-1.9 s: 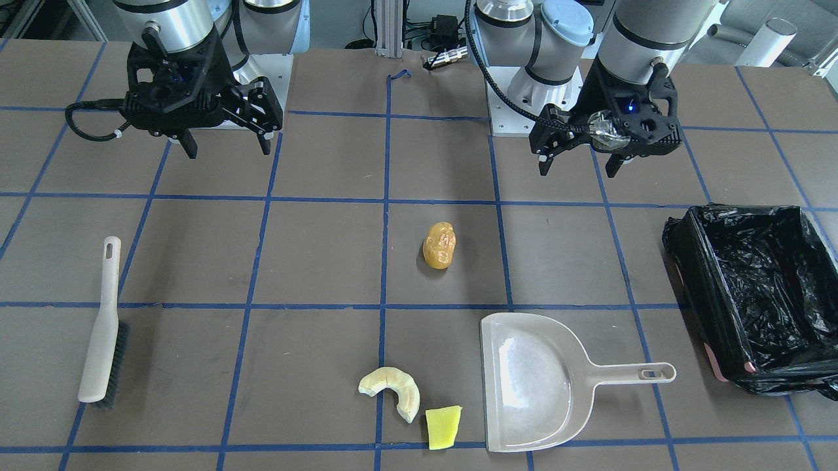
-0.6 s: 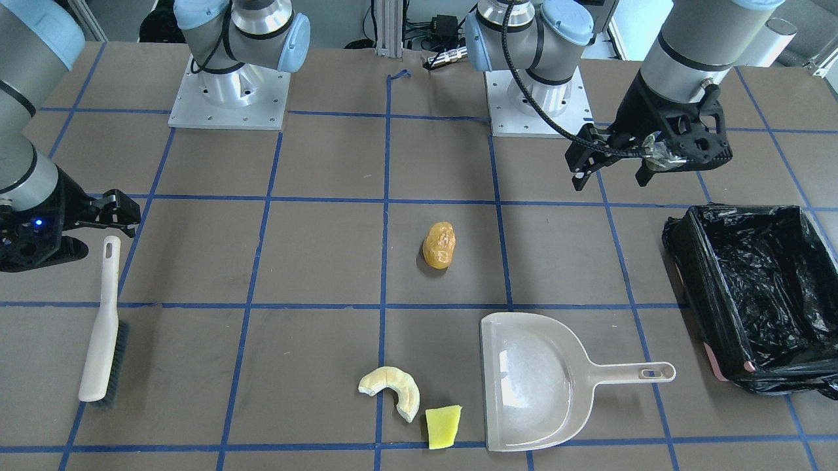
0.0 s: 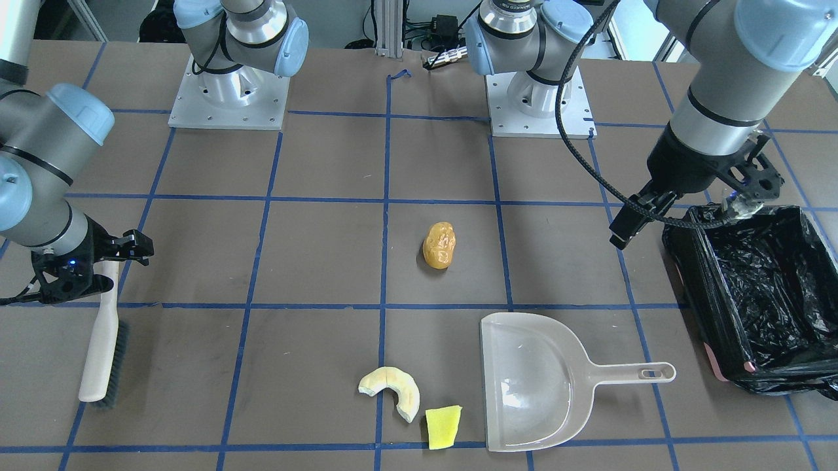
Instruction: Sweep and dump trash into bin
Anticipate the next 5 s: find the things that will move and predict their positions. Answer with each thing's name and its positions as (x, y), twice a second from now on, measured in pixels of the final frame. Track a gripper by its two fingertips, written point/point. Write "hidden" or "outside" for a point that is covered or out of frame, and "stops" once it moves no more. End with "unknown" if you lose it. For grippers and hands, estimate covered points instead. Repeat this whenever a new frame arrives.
white hand brush: (103, 332) (107, 332) (110, 332) (114, 332) (119, 332) (123, 329) (125, 323) (128, 318) (119, 319) (172, 332) (254, 349)
white plastic dustpan: (547, 381) (547, 381) (547, 381) (547, 381) (547, 381) (548, 381) (550, 381) (551, 382) (569, 384) (568, 386) (555, 387)
robot's left gripper: (653, 215)/(616, 244) (626, 233)/(617, 277) (626, 279)/(632, 328) (630, 315)/(639, 366) (631, 343)/(640, 394) (625, 351)/(634, 401) (626, 356)/(634, 404) (627, 373)/(631, 391) (648, 371)/(652, 389) (644, 372)/(649, 390) (632, 370)/(637, 388)
robot's right gripper: (145, 262)/(94, 274) (142, 261)/(96, 270) (127, 265)/(108, 269) (113, 268)/(109, 268) (122, 265)/(118, 266) (133, 262)/(118, 264) (140, 260)/(114, 264) (138, 261)/(118, 264) (129, 262)/(114, 263) (173, 265)/(157, 265) (269, 277)/(253, 276)

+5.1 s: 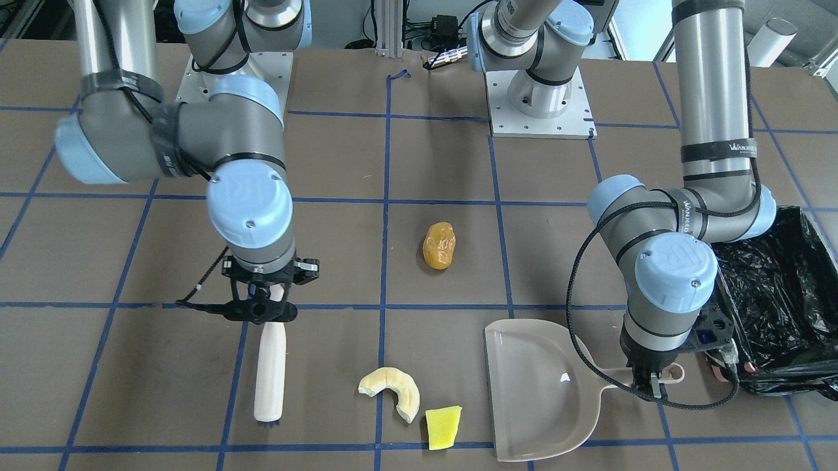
white hand brush: (272, 353) (327, 367) (381, 381) (424, 385) (457, 380) (461, 368) (459, 354) (431, 319) (355, 246) (363, 214) (374, 185)
white plastic dustpan: (553, 387) (554, 387) (555, 386) (556, 386) (556, 386) (557, 386) (557, 386) (555, 372) (547, 333) (537, 306) (528, 280)
pale curved fruit slice: (393, 390) (414, 391) (436, 392) (463, 393) (494, 395) (510, 387) (523, 379) (529, 359) (521, 321) (513, 295) (504, 271)
yellow sponge wedge: (443, 427) (451, 432) (459, 438) (478, 442) (507, 444) (519, 439) (529, 431) (532, 412) (524, 371) (515, 342) (507, 314)
robot's left gripper: (633, 370)/(638, 388) (634, 370)/(639, 388) (635, 370)/(640, 388) (636, 370)/(640, 388) (636, 370)/(641, 388) (637, 370)/(641, 388) (637, 369)/(642, 388) (637, 359)/(642, 377) (626, 324)/(629, 340) (609, 284)/(612, 299) (598, 266)/(601, 279)
robot's right gripper: (289, 284)/(273, 284) (353, 314)/(339, 314) (382, 316)/(368, 317) (427, 321)/(413, 323) (460, 306)/(447, 308) (485, 288)/(472, 291) (472, 281)/(459, 284) (415, 251)/(400, 252) (368, 180)/(353, 179) (369, 146)/(356, 144) (397, 132)/(385, 129)

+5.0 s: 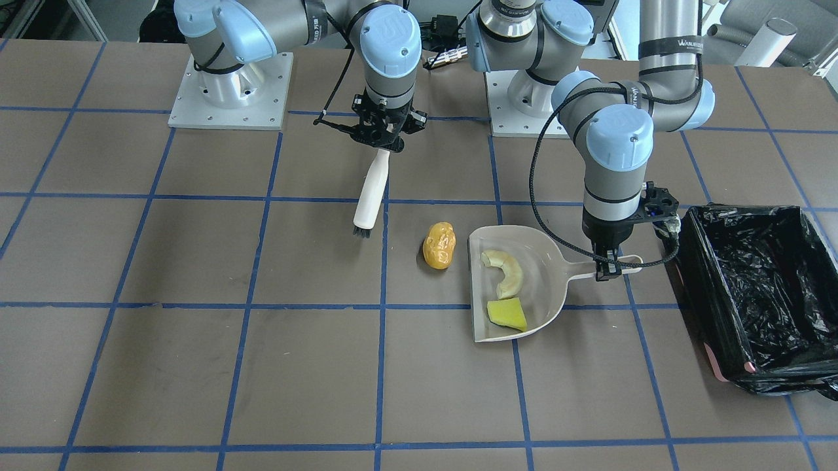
white hand brush: (373, 184) (398, 200) (424, 215) (451, 232) (465, 246) (457, 251) (425, 259) (340, 278) (208, 314) (126, 334) (109, 334)
white plastic dustpan: (528, 280) (526, 275) (523, 270) (522, 268) (522, 268) (522, 268) (520, 269) (533, 267) (576, 257) (635, 245) (715, 231)
orange-brown potato: (439, 246) (445, 248) (452, 250) (473, 258) (496, 265) (501, 264) (502, 264) (514, 260) (557, 250) (615, 237) (692, 224)
pale curved fruit slice: (504, 271) (502, 266) (500, 260) (507, 260) (518, 261) (524, 260) (527, 260) (540, 257) (582, 247) (640, 237) (719, 228)
yellow sponge wedge: (507, 314) (504, 308) (501, 302) (500, 301) (501, 302) (503, 301) (502, 301) (515, 301) (558, 296) (615, 285) (692, 268)
robot's left gripper: (599, 266)/(602, 280) (591, 255)/(594, 269) (589, 254)/(592, 267) (589, 254)/(592, 268) (590, 255)/(593, 269) (590, 256)/(593, 269) (589, 256)/(592, 270) (584, 255)/(586, 269) (634, 247)/(638, 264) (720, 250)/(727, 267) (808, 238)/(815, 254)
robot's right gripper: (396, 132)/(384, 129) (419, 137)/(408, 133) (441, 157)/(430, 154) (471, 180)/(460, 178) (494, 194)/(482, 192) (481, 196)/(469, 195) (434, 200)/(421, 198) (338, 218)/(323, 216) (225, 253)/(209, 252) (128, 276)/(112, 275) (104, 280)/(88, 279)

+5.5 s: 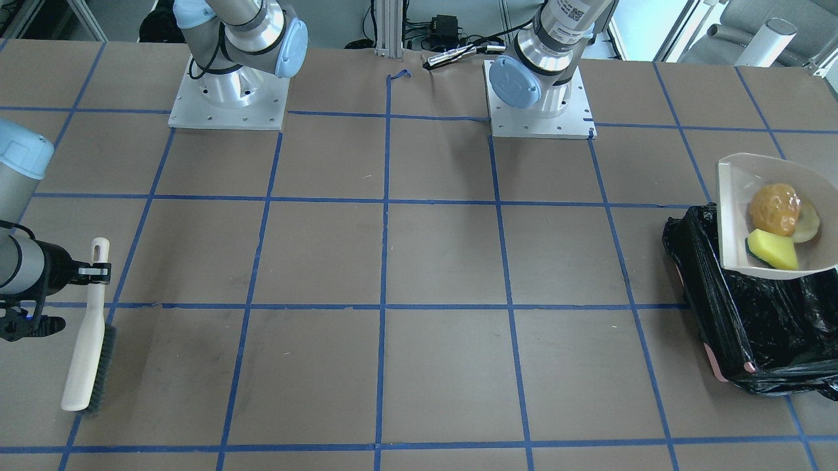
white plastic dustpan: (799, 216) (822, 229) (836, 243) (831, 259) (833, 264) (835, 269) (836, 287) (834, 283) (831, 266) (777, 271) (702, 285)
orange-brown potato: (774, 209) (804, 221) (792, 244) (725, 280) (738, 296) (750, 311) stops
pale curved fruit slice: (803, 218) hidden hidden (819, 249) (769, 252) (719, 255) stops
yellow sponge wedge: (773, 249) (801, 260) (818, 275) (809, 293) (790, 295) (773, 296) stops
robot's left gripper: outside outside outside outside outside outside outside outside outside outside (790, 270)/(795, 290)
robot's right gripper: (107, 279)/(92, 279) (111, 278)/(96, 279) (117, 277)/(102, 277) (120, 277)/(105, 277) (129, 279)/(96, 280) (129, 280)/(86, 280) (106, 254)/(46, 254) (129, 185)/(59, 186) (216, 148)/(144, 146) (240, 162)/(167, 161) (241, 165)/(168, 163)

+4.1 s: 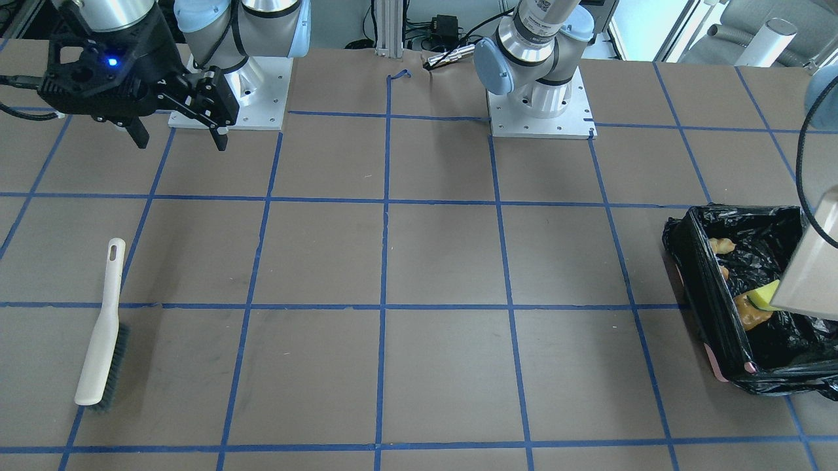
white plastic dustpan: (830, 262) (755, 275) (680, 289) (632, 322) (606, 346) (588, 363) (569, 381) (556, 383) stops
robot's left gripper: outside outside (770, 278)/(775, 297) (726, 315)/(732, 334) (693, 346)/(698, 365) (661, 362)/(666, 381) (648, 377)/(652, 395) (633, 379)/(636, 398) stops
robot's right gripper: (230, 148)/(158, 145) (240, 165)/(167, 164) stops

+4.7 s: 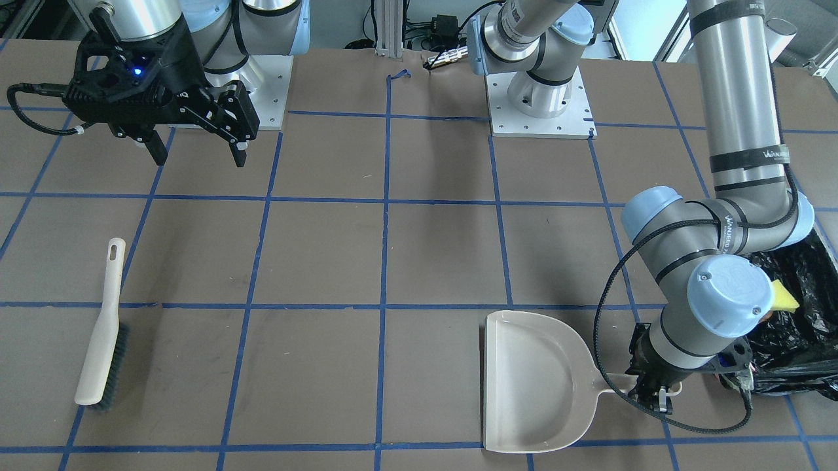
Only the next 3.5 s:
robot's left gripper: (631, 377)/(634, 396) (634, 376)/(637, 395) (637, 365)/(644, 401) (650, 355)/(655, 394) (680, 315)/(660, 361) (645, 273)/(601, 297) (643, 235)/(586, 242) (648, 192)/(586, 194)

